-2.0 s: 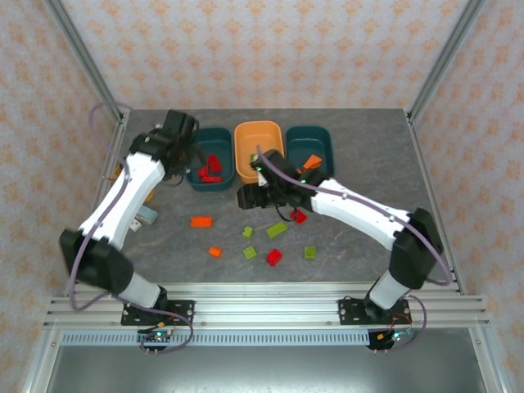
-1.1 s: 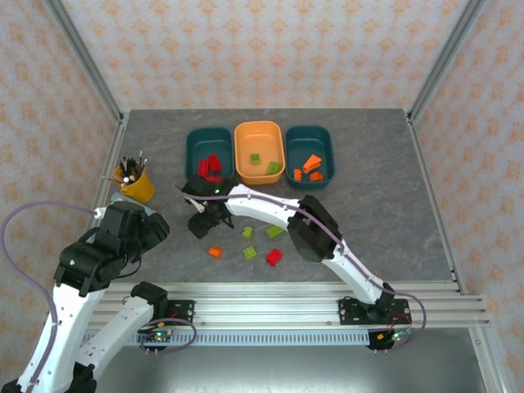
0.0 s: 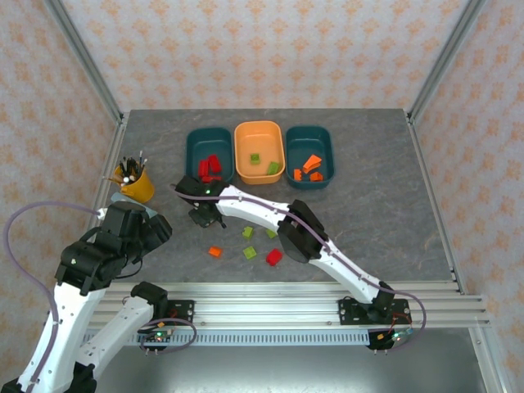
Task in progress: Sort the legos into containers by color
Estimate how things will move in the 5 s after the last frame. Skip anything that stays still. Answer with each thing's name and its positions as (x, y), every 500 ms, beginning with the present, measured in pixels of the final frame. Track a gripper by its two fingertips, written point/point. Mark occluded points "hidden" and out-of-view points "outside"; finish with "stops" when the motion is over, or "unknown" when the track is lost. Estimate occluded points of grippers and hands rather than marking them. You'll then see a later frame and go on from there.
robot's left gripper: (139, 240)/(163, 226) (183, 216)/(206, 205) (231, 179)/(253, 171) (236, 172)/(258, 165) (232, 195)/(254, 195) (239, 226)/(253, 228) (241, 234)/(248, 236) (248, 180)/(255, 181) (259, 158)/(266, 158) (259, 164)/(266, 163) (253, 167)/(266, 166)
robot's right gripper: (205, 219)/(210, 214) (241, 175)/(248, 173) (301, 146)/(307, 148) (294, 152)/(306, 156) (291, 138)/(308, 142) (298, 223)/(316, 225) (297, 221)/(314, 224) (292, 196)/(309, 200) (289, 158)/(305, 168) (289, 159)/(304, 168) (289, 163)/(306, 172)

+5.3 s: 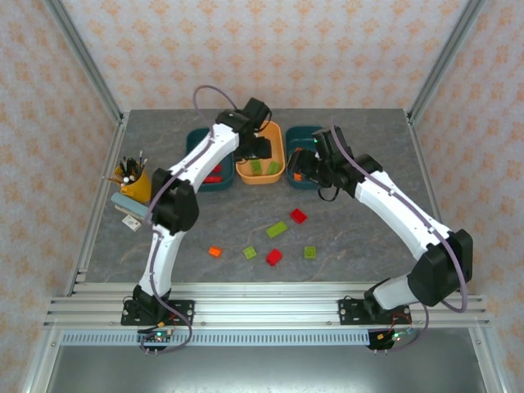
small orange lego brick: (215, 251) (215, 251) (215, 251) hidden hidden hidden hidden hidden (313, 150) hidden (314, 149)
robot's left gripper: (246, 158)/(264, 156) (213, 176)/(235, 171) (169, 230)/(192, 220) (140, 259)/(162, 244) (135, 263)/(157, 247) (142, 259)/(163, 244) (201, 224)/(222, 216) (242, 188)/(263, 181) (247, 180)/(269, 176) (258, 209)/(280, 214) (268, 249)/(284, 264)
robot's right gripper: (294, 164)/(311, 172) (304, 181)/(323, 186) (245, 242)/(263, 233) (212, 259)/(226, 244) (214, 257)/(223, 247) (219, 249)/(224, 244) (275, 169)/(281, 168) (307, 140)/(312, 142) (304, 142)/(318, 145) (310, 149)/(327, 155) (325, 228)/(343, 241)

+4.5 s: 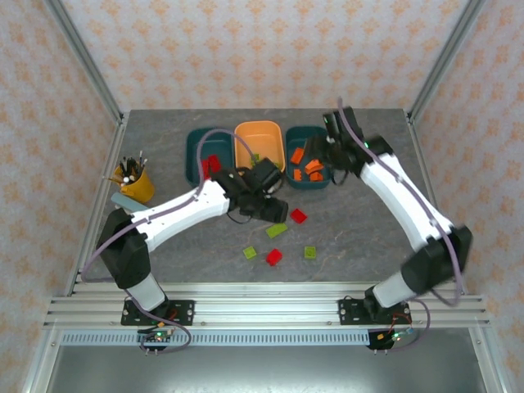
red lego brick: (273, 257) (273, 257) hidden hidden hidden (217, 174) (219, 174) stops
robot's left gripper: (259, 210)/(280, 215) (268, 249)/(284, 264) (270, 256)/(279, 264) (259, 225)/(267, 229) (209, 173)/(218, 171) (215, 173)/(223, 172) (217, 173)/(226, 171) (212, 171)/(229, 168) (186, 181)/(207, 173) (165, 239)/(186, 227) (166, 244)/(187, 231)
robot's right gripper: (310, 150)/(327, 156) (325, 229)/(343, 241) (330, 236)/(347, 250) (322, 229)/(337, 242) (276, 186)/(293, 196) (256, 156)/(274, 165) (249, 142)/(267, 150) (254, 149)/(273, 155) (244, 222)/(265, 215) (244, 255)/(260, 247) (248, 258)/(258, 252)

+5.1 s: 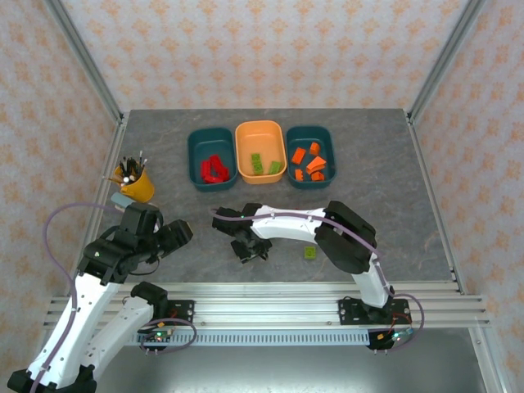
red lego brick: hidden hidden (298, 216) (298, 216) (298, 216) (298, 216) (298, 216) (298, 216) (296, 212) (287, 190) (235, 156)
robot's left gripper: (167, 245)/(187, 232) (181, 231)/(201, 219) (208, 179)/(227, 166) (219, 165)/(237, 153) (218, 168)/(237, 157) (251, 198)/(272, 189) (289, 218)/(307, 208) (293, 220)/(307, 210) (296, 217)/(302, 213) (283, 190)/(289, 186) (213, 156)/(219, 152)
robot's right gripper: (249, 257)/(257, 252) (246, 217)/(254, 214) (260, 157)/(267, 156) (260, 154)/(270, 153) (259, 149)/(272, 148) (297, 171)/(316, 174) (322, 202)/(354, 206) (327, 206)/(358, 211) (326, 207)/(356, 212) (313, 200)/(341, 204) (255, 172)/(281, 175)

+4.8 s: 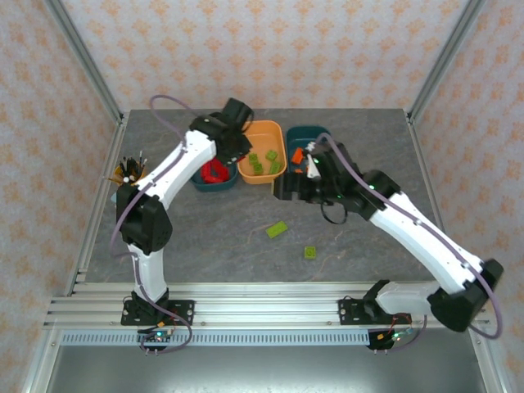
red lego brick: (238, 156) (230, 156) (223, 157) (221, 163) (221, 164) (221, 164) (221, 164) (221, 164) (221, 164) hidden (221, 164)
long green lego brick: (276, 229) (276, 229) (276, 229) (276, 229) (276, 229) (276, 229) (276, 229) (278, 232) (281, 218) hidden (265, 149)
robot's left gripper: (235, 158)/(241, 153) (214, 152)/(220, 148) (220, 160)/(228, 155) (210, 167)/(223, 160) (205, 153)/(226, 143) (202, 212)/(229, 207) (195, 220)/(221, 214) (195, 221)/(221, 215) (198, 216)/(224, 209) (209, 180)/(233, 167) (219, 161)/(242, 148)
robot's right gripper: (277, 188)/(304, 189) (245, 163)/(271, 166) (246, 162)/(271, 167) (246, 163)/(271, 168) (272, 180)/(296, 184) (274, 212)/(294, 223) (270, 220)/(284, 234) (274, 230)/(281, 237) (277, 216)/(283, 221) (267, 161)/(274, 163) (262, 145)/(270, 147)

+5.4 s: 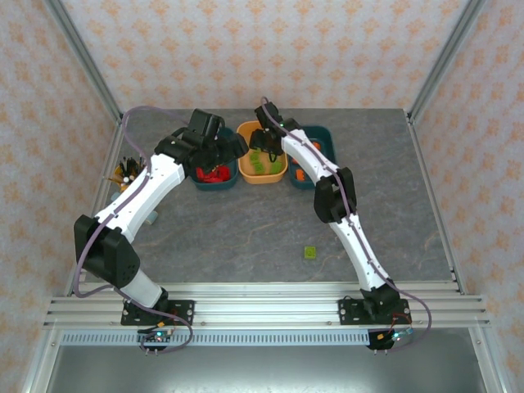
small green lego brick: (309, 252) (309, 252) (309, 252) (309, 252) (308, 246) (297, 214) (278, 181) (264, 156) stops
robot's left gripper: (219, 162)/(242, 149) (226, 176)/(251, 169) (231, 224)/(256, 227) (230, 227)/(255, 229) (224, 224)/(249, 225) (209, 205)/(235, 199) (205, 170)/(228, 157) (207, 172)/(230, 159) (208, 173)/(231, 160) (193, 174)/(219, 161) (180, 203)/(209, 192)
robot's right gripper: (255, 145)/(270, 149) (267, 138)/(284, 142) (301, 234)/(323, 238) (302, 248)/(321, 251) (305, 253)/(315, 254) (286, 202)/(294, 202) (261, 157)/(268, 158) (260, 156)/(267, 156) (255, 154)/(269, 155) (269, 146)/(286, 147) (311, 185)/(343, 188)

